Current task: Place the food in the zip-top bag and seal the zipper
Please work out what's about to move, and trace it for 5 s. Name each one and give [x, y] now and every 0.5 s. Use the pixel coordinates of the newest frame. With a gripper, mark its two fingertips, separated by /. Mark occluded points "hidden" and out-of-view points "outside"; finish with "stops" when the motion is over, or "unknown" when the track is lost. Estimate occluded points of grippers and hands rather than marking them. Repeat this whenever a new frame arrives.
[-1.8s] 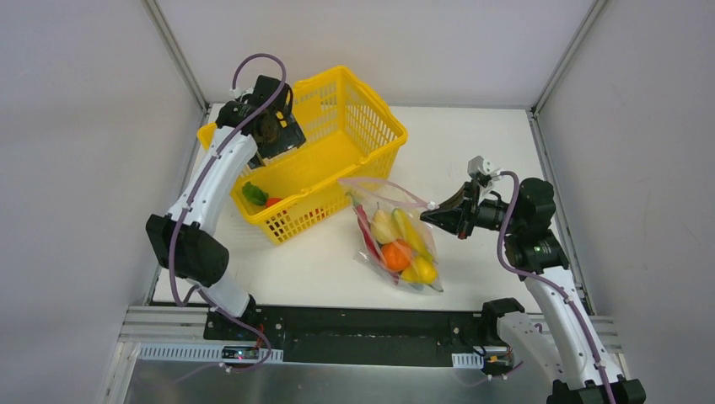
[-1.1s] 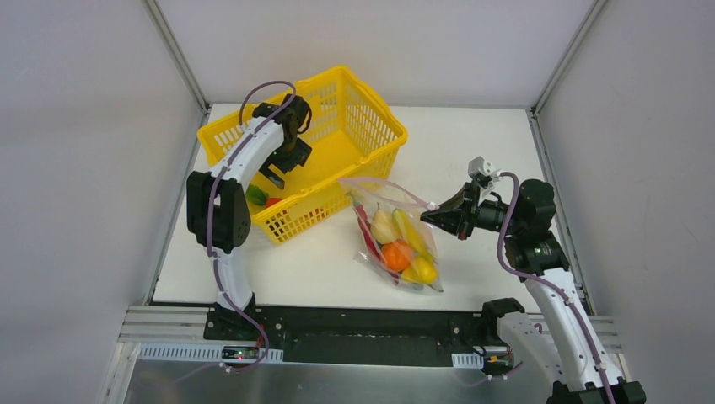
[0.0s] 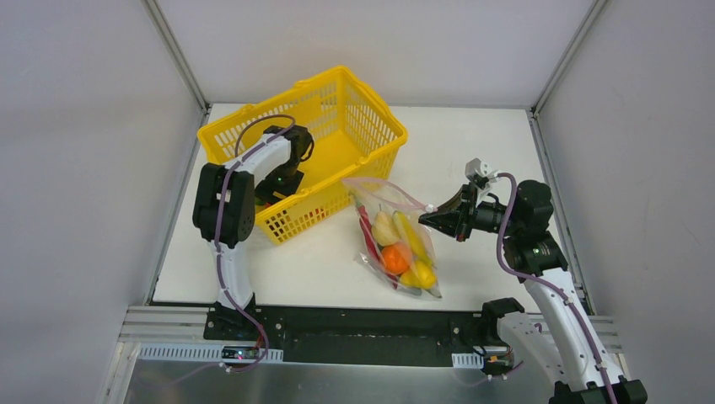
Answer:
orange toy carrot with green leaves: hidden hidden [271, 181] [277, 152] [298, 136] [347, 129] [349, 133] [351, 137] [353, 141] [356, 149] [359, 157]
clear zip-top bag of toy food: [394, 238] [394, 238] [394, 238] [395, 242] [396, 257] [402, 263] stops
robot's left gripper: [281, 212]/[290, 194] [281, 213]/[289, 198] [275, 199]/[280, 191] [261, 160]/[270, 150] [290, 146]/[303, 139] [334, 136]/[348, 132] [331, 138]/[344, 132] [354, 150]/[366, 144] [348, 152]/[361, 146] [341, 158]/[354, 152] [347, 163]/[360, 158]
robot's right gripper: [419, 218]/[419, 218] [418, 219]/[418, 219] [418, 219]/[418, 219] [418, 224]/[418, 224] [416, 241]/[416, 241] [422, 243]/[422, 243] [418, 239]/[418, 239] [417, 238]/[417, 238] [414, 234]/[414, 234] [403, 235]/[403, 235] [402, 236]/[402, 236]

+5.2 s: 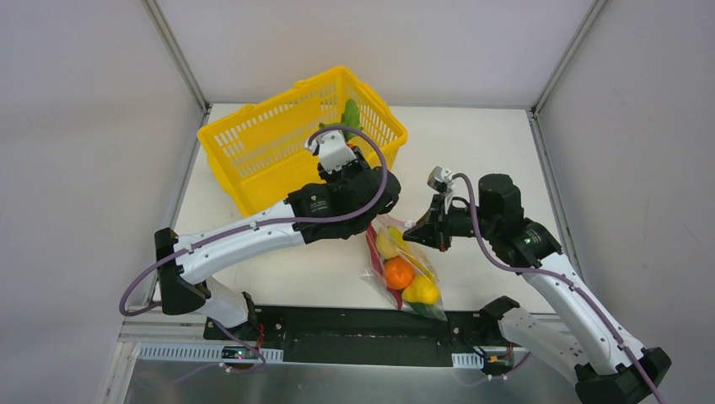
orange toy carrot with green leaves: [360, 160] [367, 181] [375, 200] [378, 219] [380, 234] [381, 240] [384, 249] [394, 266] [400, 278] stops
robot's left gripper: [351, 167]/[364, 162] [356, 186]/[368, 181] [367, 202]/[379, 197] [360, 216]/[393, 209] [348, 199]/[387, 201] [334, 190]/[370, 192] [359, 200]/[365, 202] [376, 219]/[376, 219] [383, 239]/[384, 240] [370, 233]/[387, 244] [352, 228]/[373, 243]

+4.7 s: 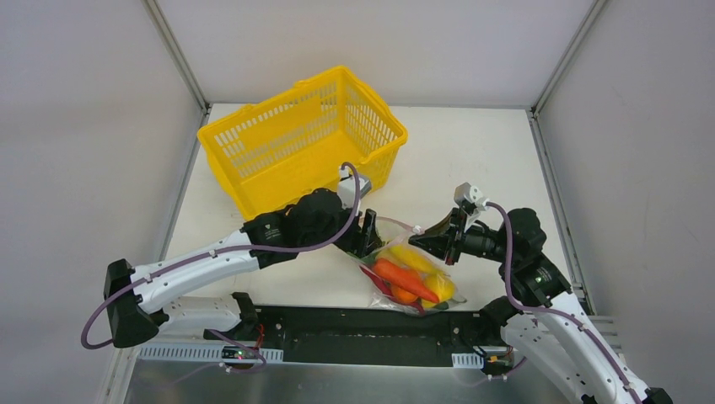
orange toy carrot with green leaves: [399, 277] [397, 275] [389, 276] [388, 278] [388, 280] [390, 283] [396, 281] [393, 274] [396, 264] [398, 255] [421, 218]
clear zip-top bag of toy food: [407, 272] [407, 272] [398, 273] [398, 275] [398, 276] [400, 278] [405, 278] [403, 270] [403, 259] [404, 252] [430, 225]
robot's left gripper: [364, 230]/[382, 242] [354, 214]/[376, 234] [399, 213]/[413, 242] [414, 230]/[417, 242] [416, 240]/[416, 243] [405, 243]/[405, 245] [379, 242]/[379, 244] [354, 243]/[354, 244] [336, 243]/[336, 244] [323, 235]/[326, 238] [307, 222]/[334, 247]
robot's right gripper: [409, 239]/[409, 239] [408, 240]/[408, 240] [408, 244]/[408, 244] [407, 247]/[407, 247] [408, 249]/[408, 249] [410, 248]/[410, 248] [413, 242]/[413, 242] [417, 232]/[417, 232] [425, 221]/[425, 221] [428, 218]/[428, 218] [450, 187]/[450, 187]

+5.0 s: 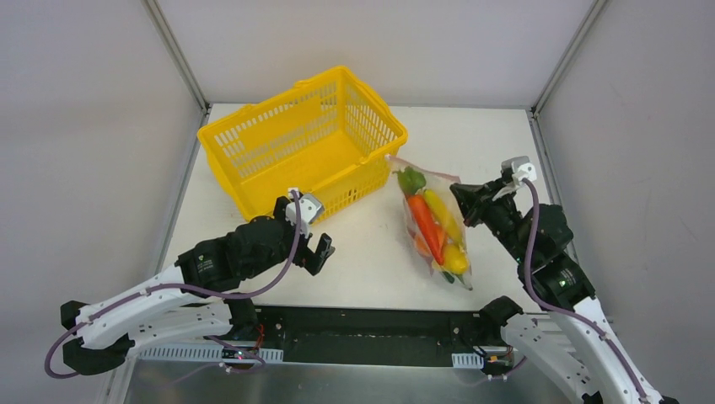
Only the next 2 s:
orange toy carrot with green leaves: [422, 215] [415, 217] [391, 235] stops
clear zip-top bag of toy food: [432, 223] [427, 227] [402, 243] stops
robot's left gripper: [307, 222]/[334, 247] [310, 220]/[339, 243] [299, 214]/[330, 233] [287, 204]/[323, 216] [278, 183]/[318, 195]
robot's right gripper: [452, 184]/[452, 184] [418, 206]/[419, 205] [403, 236]/[418, 218] [452, 196]/[482, 207] [450, 195]/[478, 208]

